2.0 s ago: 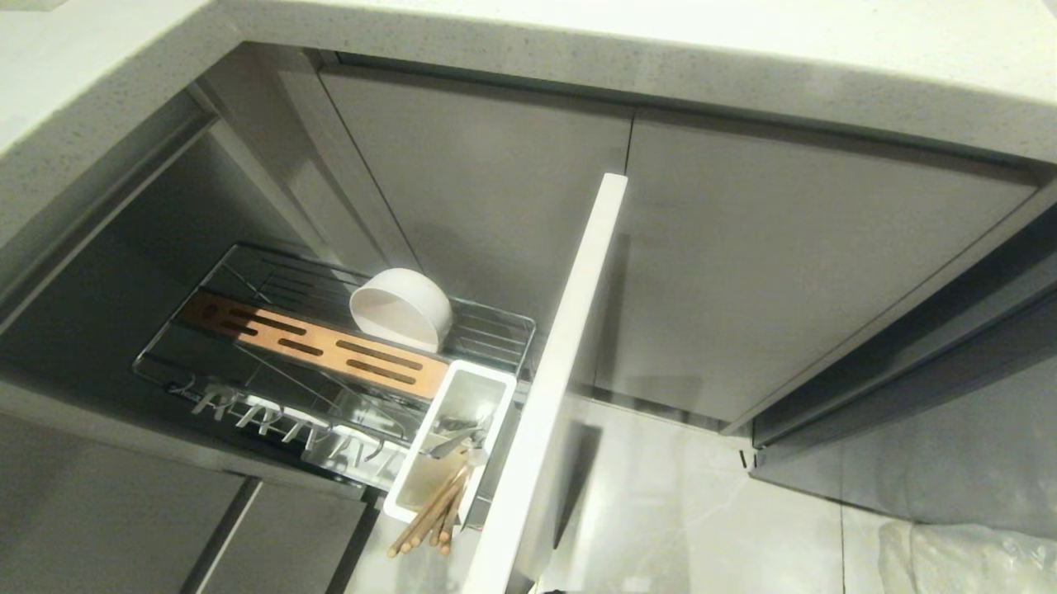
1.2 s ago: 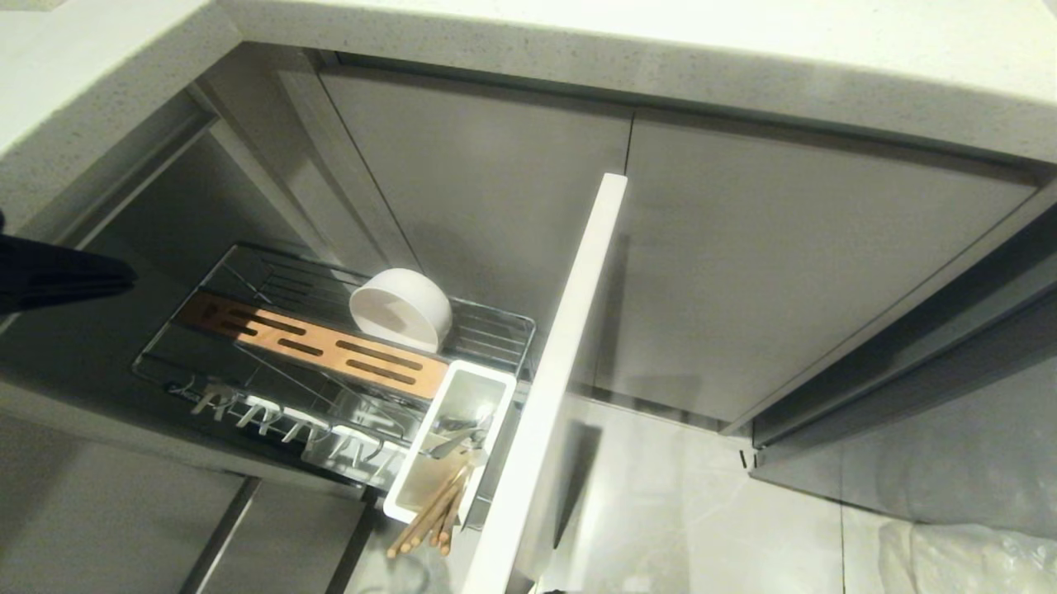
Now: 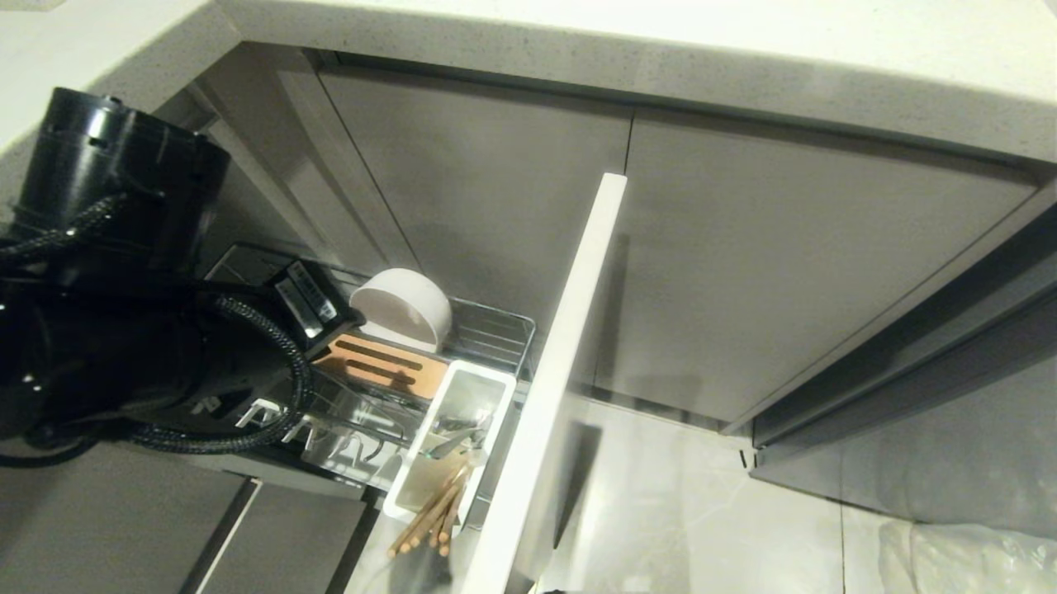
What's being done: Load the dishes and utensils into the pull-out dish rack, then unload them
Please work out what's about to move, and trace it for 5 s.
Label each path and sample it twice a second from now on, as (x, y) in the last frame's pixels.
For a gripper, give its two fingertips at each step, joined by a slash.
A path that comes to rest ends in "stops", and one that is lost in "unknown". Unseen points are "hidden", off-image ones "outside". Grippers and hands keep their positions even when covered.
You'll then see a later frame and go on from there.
white bowl: (400, 310) (400, 310) (400, 310) (400, 310) (399, 310) (397, 310) (384, 301) (347, 272) (257, 202) (40, 56) hidden
robot's left gripper: (322, 348)/(355, 325) (356, 347)/(419, 301) (370, 329)/(436, 281) (387, 316)/(452, 268) (391, 312)/(453, 267) (420, 290)/(426, 286) (417, 283)/(423, 279) (396, 241)/(398, 239) (318, 148)/(322, 144) outside outside

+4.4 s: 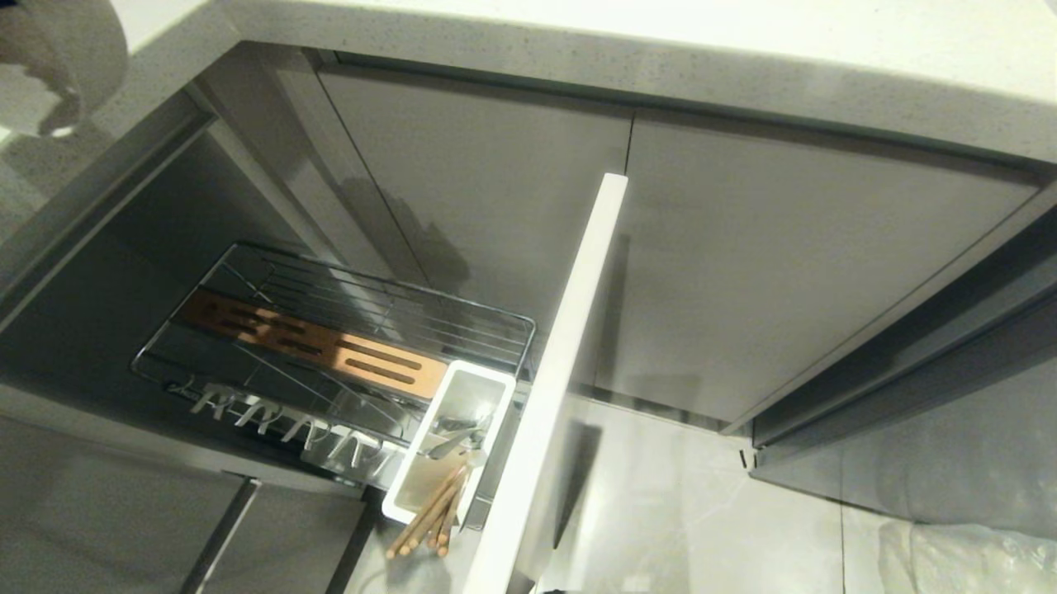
robot's left gripper: outside outside outside outside outside outside outside outside outside (64, 132)/(65, 131) (280, 355)/(281, 355)

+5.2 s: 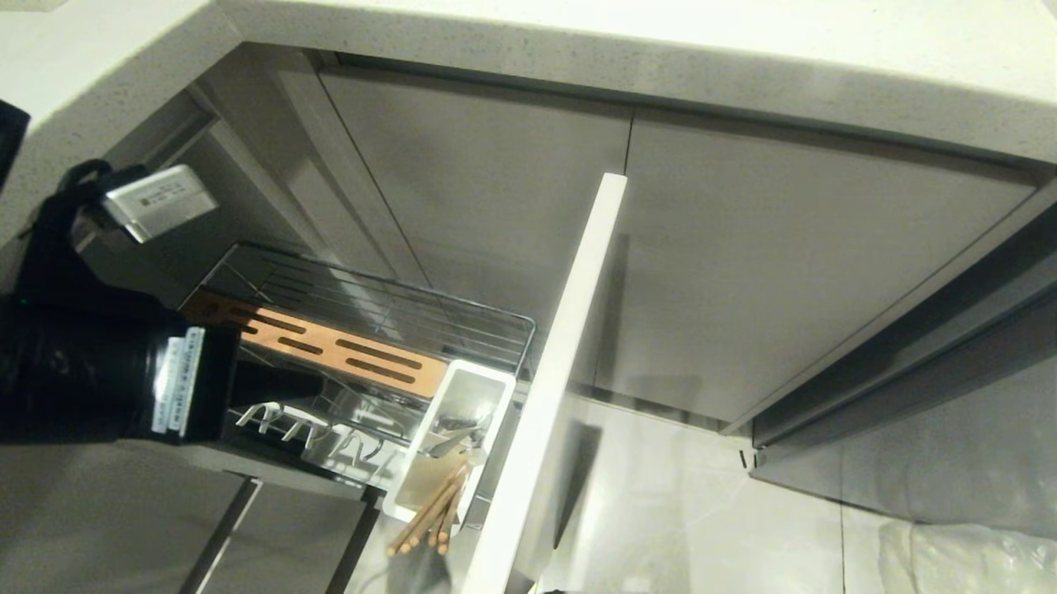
robot's left gripper: (315, 390)/(317, 390) (375, 432)/(376, 432) (384, 451)/(385, 452) (386, 468)/(408, 503) (391, 441)/(441, 505) (382, 409)/(447, 472) (372, 401)/(444, 463) (366, 382)/(443, 439) (367, 389)/(444, 447) (356, 373)/(437, 425) (368, 381)/(461, 412)

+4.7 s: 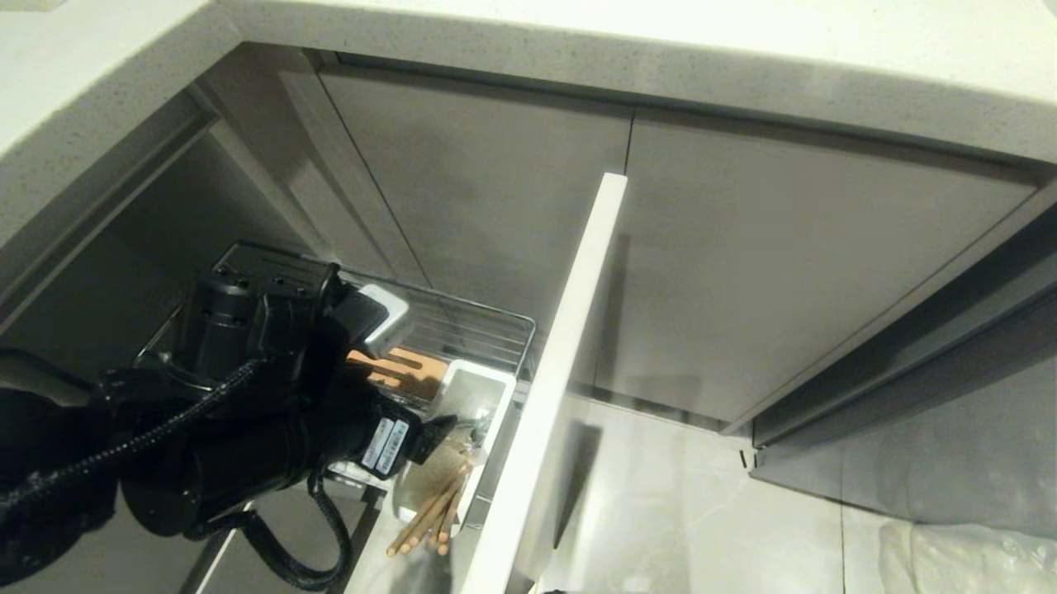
robot's left gripper: (365, 375)/(447, 425) (357, 389)/(460, 393) (324, 447)/(436, 424) (334, 463)/(445, 467) (368, 454)/(471, 459) (359, 448)/(462, 449) (359, 433)/(460, 433) (352, 429)/(454, 429) (367, 431)/(442, 430) (405, 432)/(407, 432) (400, 431)/(413, 431)

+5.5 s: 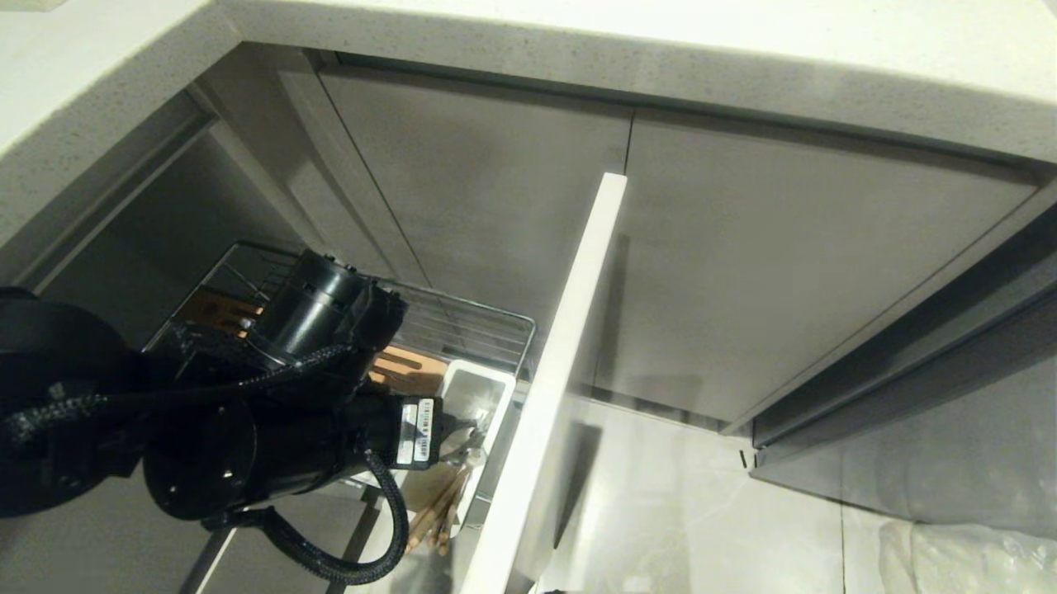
robot's left gripper: (379, 424)/(445, 428) (380, 427)/(470, 435) (350, 432)/(452, 444) (332, 434)/(440, 448) (311, 422)/(423, 436) (329, 400)/(442, 399) (379, 427)/(485, 425) (364, 452)/(472, 458) (326, 428)/(438, 434) (333, 421)/(444, 424) (325, 424)/(436, 427)

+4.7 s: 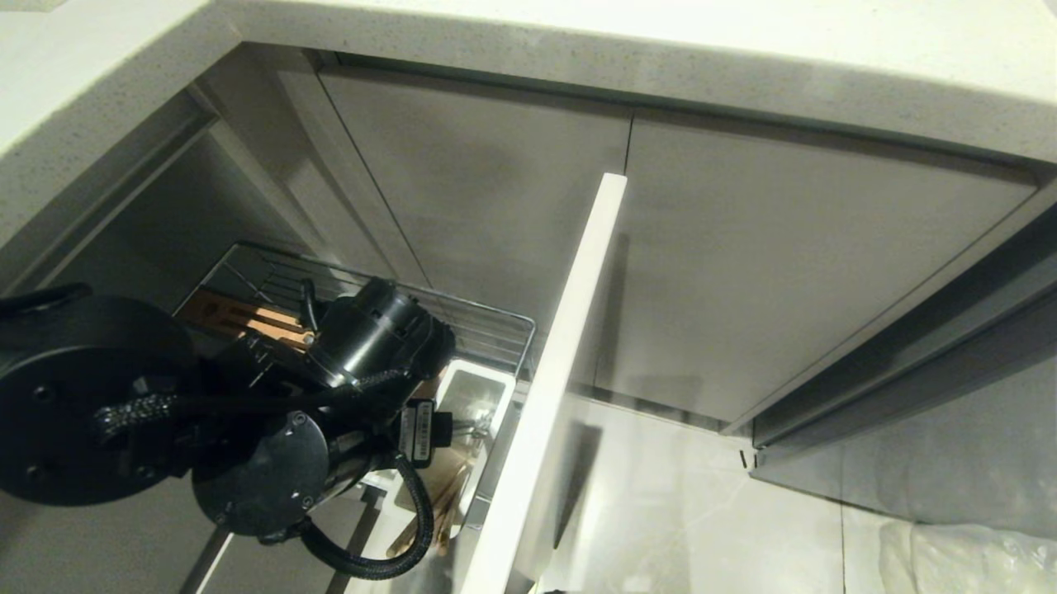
metal utensil: (459, 434) (459, 431) (459, 431) (459, 431) (459, 431) (459, 431) (457, 430) (453, 427) (448, 416) (444, 403) (438, 391)
robot's left gripper: (326, 422)/(438, 425) (312, 418)/(425, 420) (329, 398)/(440, 384) (352, 431)/(455, 385) (368, 474)/(466, 418) (366, 472)/(463, 417) (385, 460)/(444, 427) (411, 444)/(420, 439) (411, 413)/(417, 410) (409, 371)/(412, 369) (395, 353)/(398, 352)

